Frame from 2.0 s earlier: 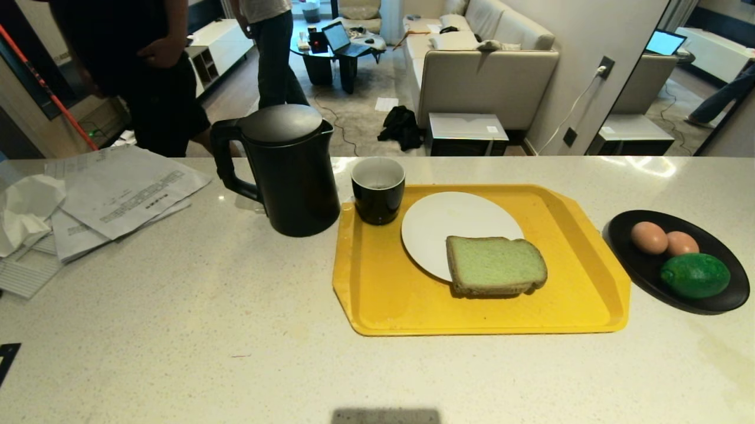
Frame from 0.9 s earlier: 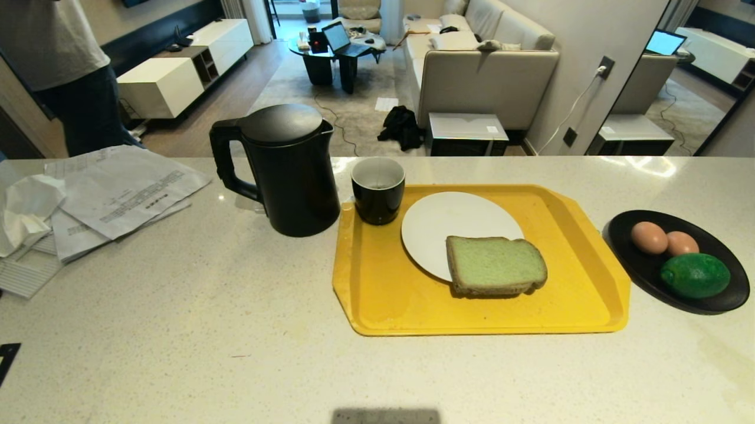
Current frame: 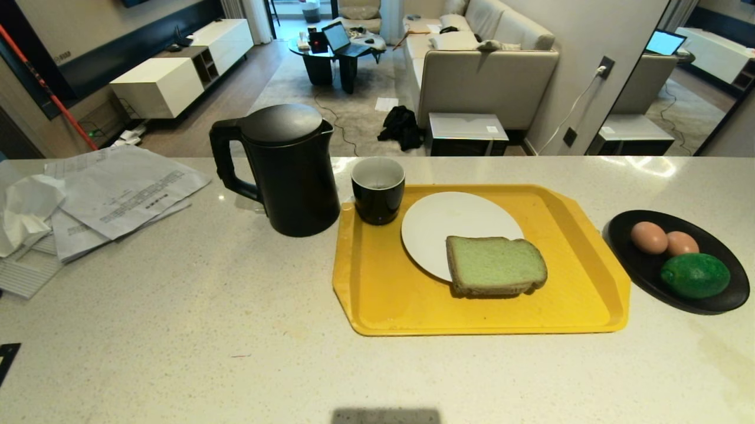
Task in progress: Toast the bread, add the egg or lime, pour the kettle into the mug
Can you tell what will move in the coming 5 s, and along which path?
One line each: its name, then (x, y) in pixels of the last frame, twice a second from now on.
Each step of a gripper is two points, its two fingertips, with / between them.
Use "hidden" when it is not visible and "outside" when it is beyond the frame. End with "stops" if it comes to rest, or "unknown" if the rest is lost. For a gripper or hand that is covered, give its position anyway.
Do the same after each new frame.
robot's right gripper: outside outside outside outside (664, 232)/(669, 262) (577, 243)/(599, 285) (545, 240)/(571, 285) (531, 249)/(560, 295) (520, 237)/(548, 284) (510, 233)/(537, 282) (508, 234)/(526, 270)

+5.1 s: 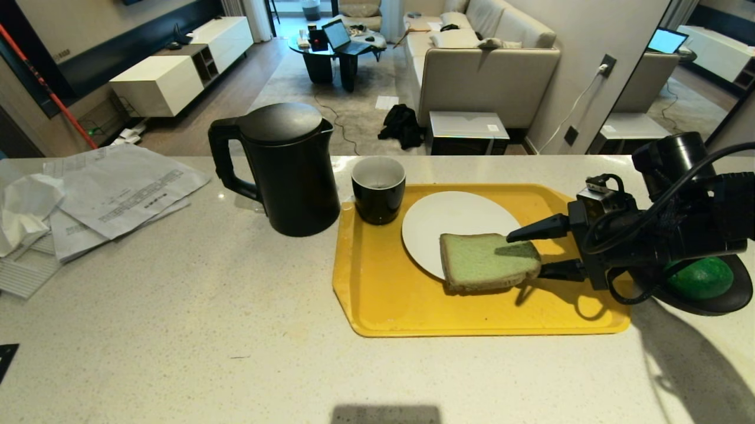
green bread slice: (488, 263) (487, 253) (533, 220) (635, 212) (709, 216) (739, 233) (740, 248) (741, 256) (739, 262) (737, 270) hidden
robot's right gripper: (509, 237)/(525, 269) (522, 244)/(523, 246) (565, 211)/(565, 213) (684, 200)/(685, 201) outside outside outside outside outside outside outside

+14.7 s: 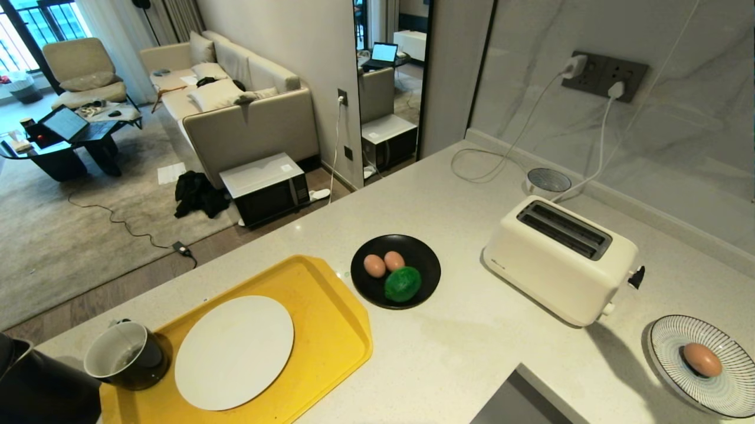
green bread slice: hidden hidden hidden hidden (727, 212) (688, 196) (642, 177) (602, 167) (587, 186) (576, 202) (564, 211)
robot's right gripper: outside outside outside outside outside (734, 169)/(736, 167) (672, 158)/(674, 157) (632, 158)/(633, 156) (614, 177)/(616, 176) (609, 188)/(611, 187) (600, 196)/(617, 182)

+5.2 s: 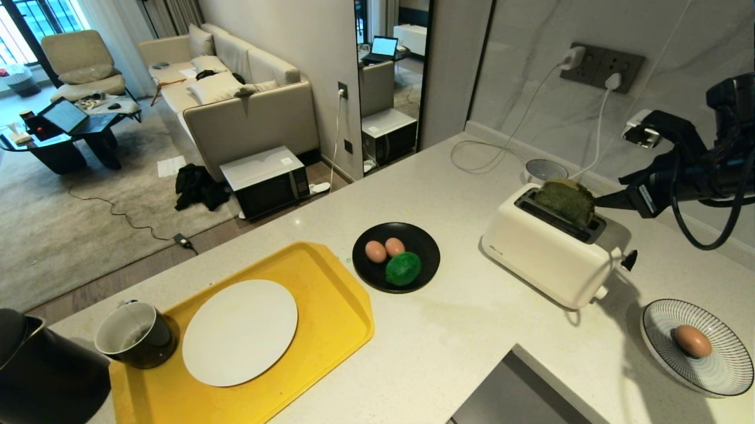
robot's right gripper: (596, 198)/(620, 179) (612, 190)/(643, 170) (685, 168)/(686, 168) outside outside (711, 244)/(712, 244) (661, 250)/(662, 250) (656, 263)/(657, 263) (655, 261)/(656, 261) (656, 261)/(657, 261) (648, 262)/(649, 262)

